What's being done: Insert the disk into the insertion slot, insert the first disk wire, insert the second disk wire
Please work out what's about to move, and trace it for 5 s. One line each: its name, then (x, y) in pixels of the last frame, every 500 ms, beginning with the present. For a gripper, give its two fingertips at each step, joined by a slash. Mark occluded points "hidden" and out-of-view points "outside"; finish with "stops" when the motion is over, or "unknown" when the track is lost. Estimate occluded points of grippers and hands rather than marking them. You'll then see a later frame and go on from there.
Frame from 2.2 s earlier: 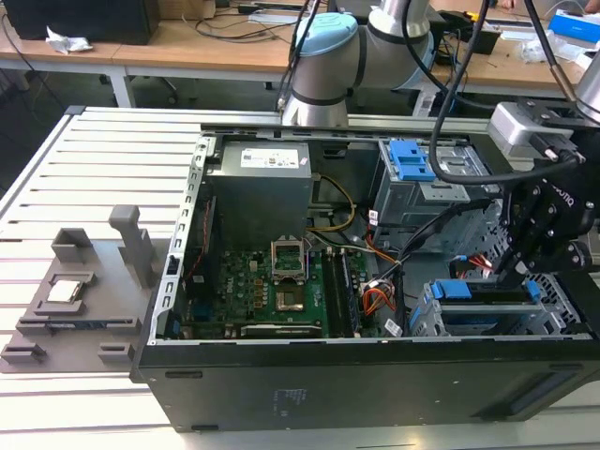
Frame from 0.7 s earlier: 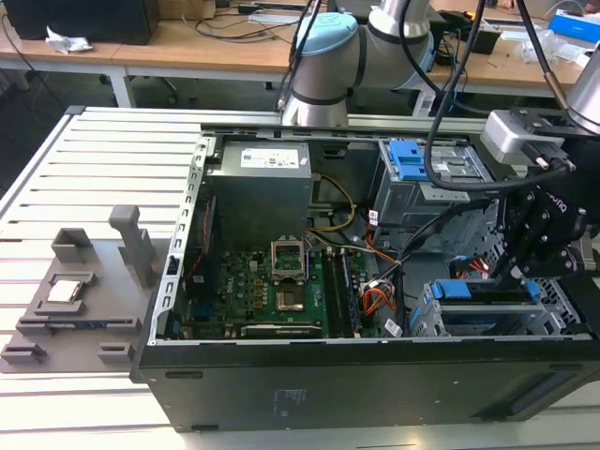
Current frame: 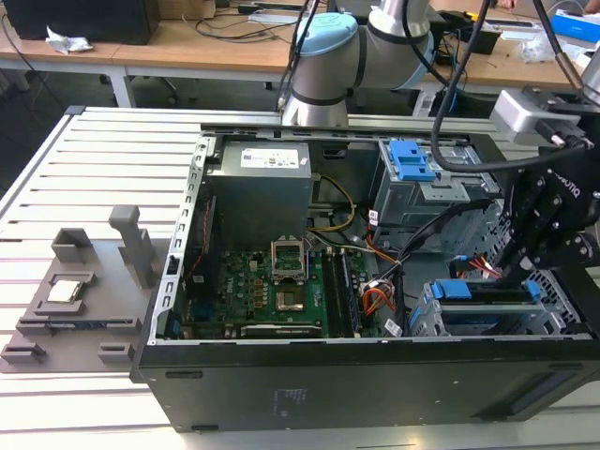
gripper: (512, 259)/(519, 269) (526, 249)/(526, 250) (528, 246)/(528, 247) (528, 246)/(528, 247) (528, 246)/(528, 247) (525, 242)/(532, 252) (517, 242)/(527, 257) (494, 247)/(503, 262) (465, 247)/(473, 262) (458, 249)/(466, 263) (461, 258)/(470, 271)

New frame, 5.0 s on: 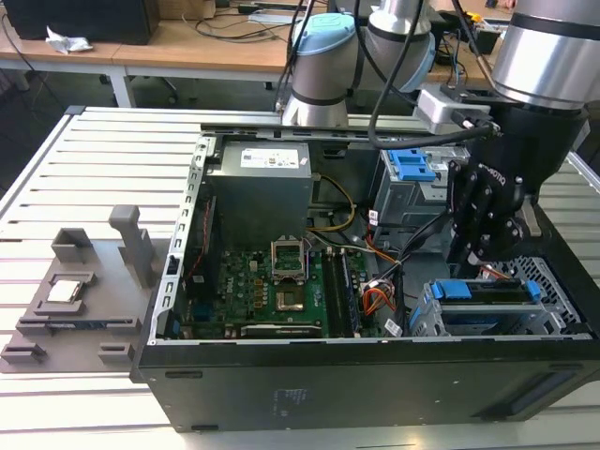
blue disk data cable: (459, 266) (461, 267) (462, 269) (465, 270) (467, 271) (470, 272) (473, 274) stops
gripper: (461, 258)/(470, 271) (469, 258)/(478, 270) (471, 261)/(476, 267) (471, 261)/(476, 267) (475, 259)/(480, 266) (481, 263)/(487, 270) (487, 270)/(493, 277) (490, 273)/(495, 281) (490, 274)/(495, 282) (488, 272)/(498, 285) (492, 276)/(494, 280)

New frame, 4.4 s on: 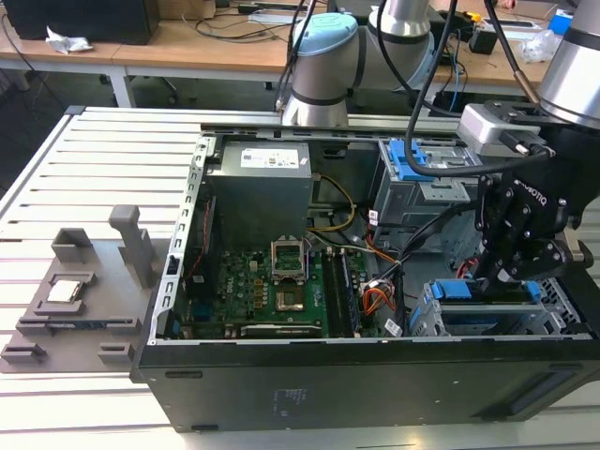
gripper: (488, 272)/(497, 285) (490, 275)/(496, 282) (492, 277)/(494, 280) (494, 273)/(497, 277) (495, 274)/(497, 278) (491, 269)/(493, 273) (494, 271)/(496, 275) (495, 272)/(497, 276) (498, 270)/(500, 274) stops

